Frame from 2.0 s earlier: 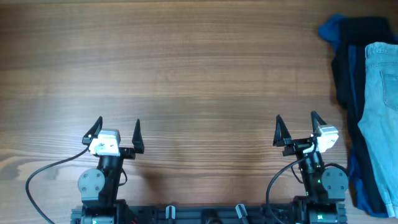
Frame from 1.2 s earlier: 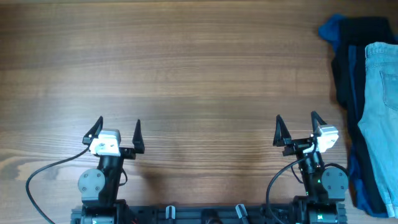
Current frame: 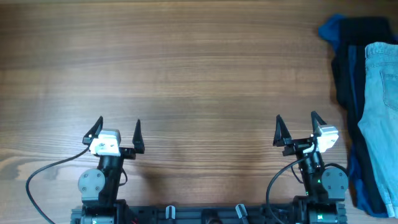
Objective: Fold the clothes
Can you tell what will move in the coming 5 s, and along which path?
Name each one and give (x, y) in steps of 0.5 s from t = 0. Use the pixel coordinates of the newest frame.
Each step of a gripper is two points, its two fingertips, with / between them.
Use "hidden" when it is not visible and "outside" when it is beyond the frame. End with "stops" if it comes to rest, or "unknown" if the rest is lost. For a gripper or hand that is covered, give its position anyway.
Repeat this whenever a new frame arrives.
right gripper: (278, 114)/(313, 111) (278, 114)/(313, 111) (278, 114)/(313, 111) (278, 114)/(313, 111) (278, 114)/(313, 111) (278, 114)/(313, 111) (278, 114)/(313, 111) (279, 114)/(311, 111) (282, 113)/(308, 113) (270, 120)/(286, 115) (274, 100)/(297, 88)

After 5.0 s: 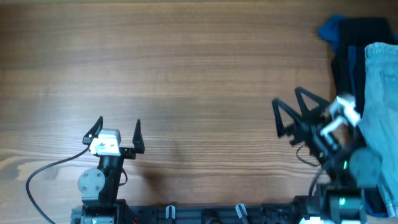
light blue denim shorts: (384, 119) (384, 119) hidden (384, 119) (384, 119) (384, 119) (383, 119) (366, 108) (285, 97) (236, 107) (218, 113)
right gripper: (274, 100)/(297, 88) (271, 62)/(286, 60) (313, 45)/(323, 47) (344, 50)/(351, 51) (357, 55)/(363, 56) (365, 55)/(368, 56) (366, 52)/(369, 54) (334, 38)/(336, 40) (226, 52)/(229, 55) (168, 89)/(171, 90) (143, 111)/(152, 108)

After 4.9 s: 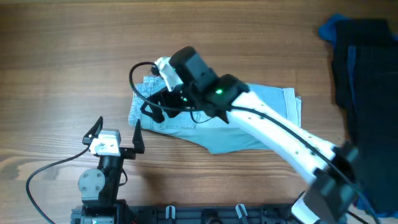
light blue denim shorts: (218, 113) (218, 113) (218, 113) (218, 113) (218, 113) (218, 113) (218, 113) (218, 113) (217, 114) (214, 110) (210, 104)
right gripper: (141, 110)/(151, 107) (149, 113)/(157, 110) (152, 110)/(159, 107) (163, 99)/(169, 98) (201, 68)/(208, 70) (266, 71)/(277, 70) (284, 92)/(294, 91) (278, 108)/(289, 108) (275, 113)/(280, 114) (260, 103)/(263, 105) (241, 91)/(243, 92)

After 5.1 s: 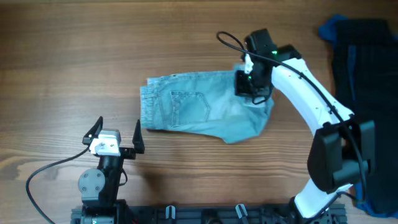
light blue denim shorts: (210, 103) (198, 99) (194, 97) (195, 95) (197, 91) (197, 91) (229, 92) (232, 91) (207, 93) (199, 96) (198, 96)
left gripper: (101, 116)/(138, 119) (101, 116)/(138, 119) (115, 116)/(147, 122) (129, 100)/(135, 98) (133, 108)/(137, 110) (137, 113)/(141, 113) (158, 105)/(160, 106) (162, 97)/(166, 97) (154, 105)/(159, 103) (156, 109)/(162, 107) (166, 107)/(173, 105)
right gripper: (237, 88)/(239, 90) (232, 82)/(234, 83) (230, 80)/(232, 82) (228, 78)/(231, 79) (240, 72)/(243, 73) (242, 72)/(244, 73) (281, 72)/(283, 74) (273, 71)/(275, 73) (212, 76)/(214, 77) (194, 83)/(197, 84) (221, 83)/(228, 83)

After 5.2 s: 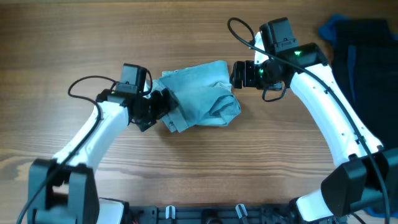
light blue denim shorts: (198, 96) (198, 96) (197, 95) (194, 94) (189, 94) (192, 95) (193, 95) (187, 100) (183, 104) (184, 105) (184, 107)
left gripper: (170, 106)/(178, 104) (165, 98)/(168, 98) (162, 96)/(164, 96) (154, 88)/(156, 89) (144, 85)/(147, 85) (152, 114)/(158, 112) (162, 109)/(168, 106) (157, 109)/(163, 106) (142, 117)/(147, 115) (126, 119)/(132, 117) (123, 120)/(129, 118)
right gripper: (231, 83)/(241, 83) (232, 86)/(241, 86) (232, 85)/(238, 86) (223, 99)/(226, 101) (225, 92)/(229, 93) (223, 93)/(227, 95) (221, 94)/(225, 95) (221, 95)/(225, 96) (219, 98)/(223, 99) (215, 102)/(220, 103) (216, 96)/(221, 97)

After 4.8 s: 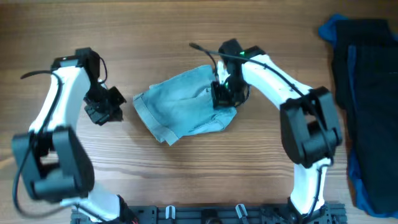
light blue denim shorts: (184, 106) (183, 110) (182, 114) (182, 118) (183, 118) (177, 103) (123, 57) (74, 48) (74, 43) (74, 39) (74, 37)
left gripper: (116, 120)/(123, 119) (132, 119)/(139, 117) (148, 118)/(156, 116) (164, 116)/(172, 114) (152, 126)/(159, 122) (148, 109)/(151, 109) (102, 75)/(105, 77) (68, 78)/(71, 79) (73, 88)/(79, 84) (78, 98)/(87, 89) (70, 131)/(105, 115)
right gripper: (213, 105)/(218, 106) (219, 84)/(226, 85) (224, 63)/(234, 64) (230, 42)/(242, 44) (235, 54)/(246, 54) (236, 60)/(247, 60) (238, 70)/(249, 69) (240, 74)/(251, 73) (248, 73)/(262, 73) (256, 72)/(273, 73) (265, 86)/(286, 88)

